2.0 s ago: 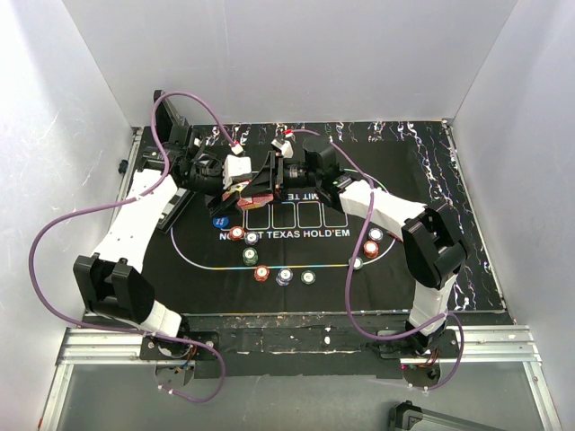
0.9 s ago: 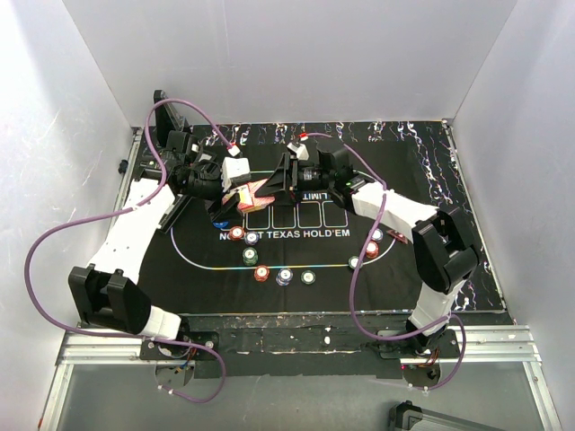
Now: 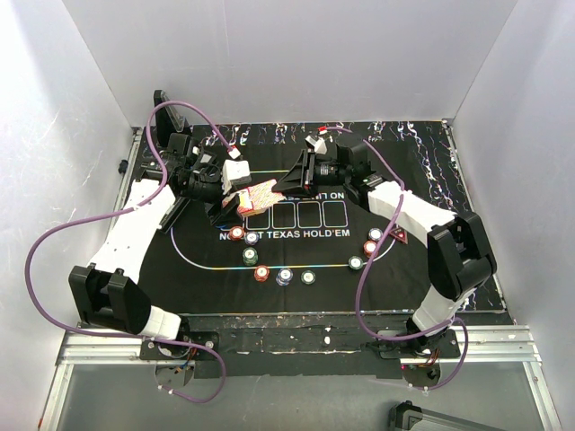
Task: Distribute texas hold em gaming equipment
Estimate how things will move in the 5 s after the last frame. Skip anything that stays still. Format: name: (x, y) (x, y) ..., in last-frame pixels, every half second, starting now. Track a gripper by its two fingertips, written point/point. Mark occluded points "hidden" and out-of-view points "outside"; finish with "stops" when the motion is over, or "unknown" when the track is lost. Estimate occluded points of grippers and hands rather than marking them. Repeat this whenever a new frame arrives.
red-backed playing card: (267, 194) (272, 192) (283, 181) (276, 176) (257, 182) hidden (221, 220) stops
right gripper: (271, 189)/(274, 192) (279, 188)/(282, 190) (292, 175)/(294, 178) (285, 170)/(287, 173) (260, 179)/(262, 182) (248, 187)/(250, 190) (242, 189)/(246, 195) (253, 178)/(262, 190) (270, 169)/(282, 183) (261, 184)/(274, 197) (250, 193)/(259, 203)

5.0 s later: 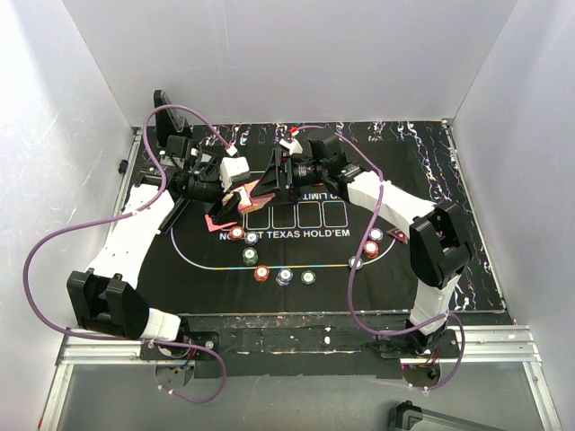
red-backed playing card: (256, 193) (256, 192) (257, 191) (269, 184) (281, 177) (305, 162) (334, 151) (340, 159) (341, 167) (341, 167) hidden
right gripper: (250, 194)/(258, 203) (251, 196)/(255, 200) (252, 197)/(255, 199) (266, 189)/(268, 192) (279, 181)/(282, 184) (303, 165)/(306, 168) (333, 152)/(336, 154) (342, 155)/(345, 158) (342, 153)/(357, 167) (321, 144)/(342, 160) (255, 191)/(270, 199)

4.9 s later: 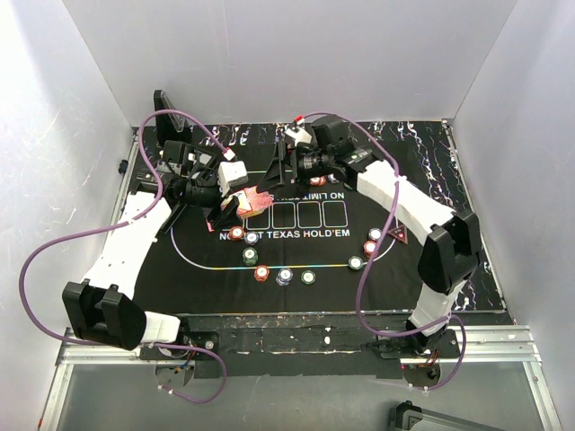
red-backed playing card: (255, 198) (257, 196) (264, 191) (279, 185) (302, 196) (324, 231) (339, 243) (340, 246) stops
right gripper: (256, 189)/(272, 198) (250, 196)/(262, 203) (263, 193)/(269, 197) (282, 186)/(284, 189) (305, 196)/(308, 199) (328, 230)/(331, 232) (341, 242)/(344, 244) (344, 242)/(358, 248) (330, 237)/(345, 243) (320, 236)/(335, 240) (317, 238)/(333, 240)

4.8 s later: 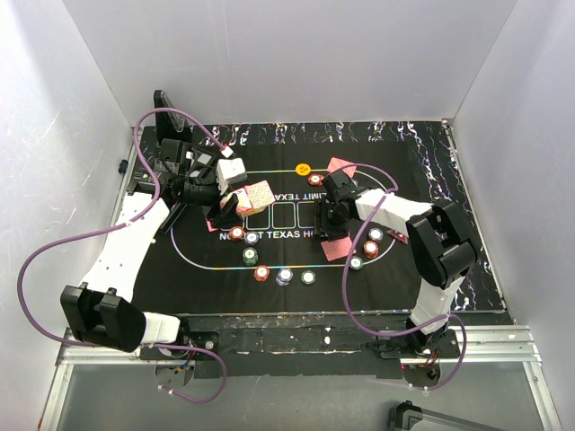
red-backed playing card: (337, 248) (337, 248) (337, 248) (343, 252) (350, 257) stops
red-backed playing card: (257, 195) (257, 195) (257, 195) (257, 195) (257, 195) (257, 195) (258, 196) (258, 196) (261, 194) (269, 189) (281, 180)
right gripper: (316, 237)/(332, 240) (316, 235)/(332, 237) (314, 229)/(330, 232) (318, 240)/(334, 242) (321, 243)/(337, 245) (303, 217)/(318, 221) (269, 189)/(284, 197) (249, 198)/(263, 205) (257, 196)/(262, 200) (268, 190)/(271, 193) (282, 181)/(285, 184)

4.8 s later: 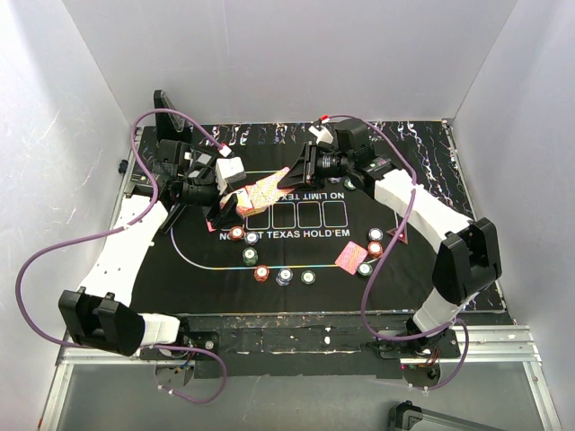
red-backed playing card: (276, 184) (291, 172) (266, 185) hidden hidden hidden hidden hidden hidden hidden hidden
red-backed playing card: (257, 196) (257, 196) (257, 197) (256, 200) (256, 200) (256, 200) (256, 201) (256, 200) (257, 200) (263, 196) (274, 190)
right gripper: (277, 186)/(279, 189) (292, 172)/(295, 175) (272, 181)/(274, 184) (240, 190)/(244, 194) (239, 187)/(246, 195) (244, 177)/(256, 190) (277, 168)/(294, 181) (264, 187)/(280, 197) (256, 196)/(264, 202) (262, 194)/(266, 197) (276, 188)/(278, 191)

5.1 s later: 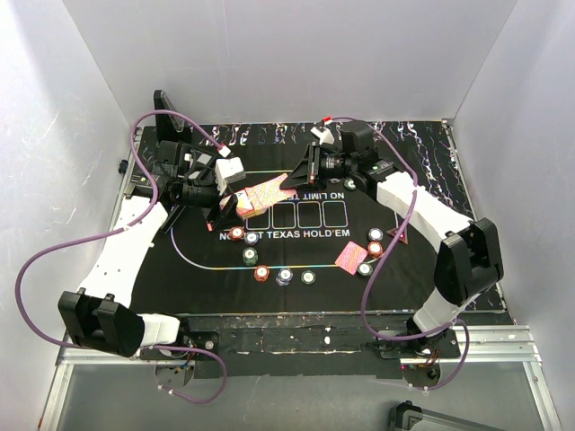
red-backed playing card: (277, 189) (304, 169) (339, 149) (350, 152) (348, 164) hidden hidden hidden hidden hidden hidden
red-backed playing card: (259, 198) (260, 195) (261, 195) (261, 195) (261, 194) (261, 194) (261, 194) (264, 191) (269, 188) (288, 186) (307, 184)
right gripper: (279, 187)/(282, 189) (308, 166)/(311, 168) (343, 146)/(346, 148) (354, 147)/(358, 152) (350, 156)/(362, 170) (304, 173)/(318, 185) (259, 190)/(274, 200) (261, 191)/(269, 197) (268, 188)/(271, 191) (288, 186)/(291, 188) (309, 183)/(312, 186)

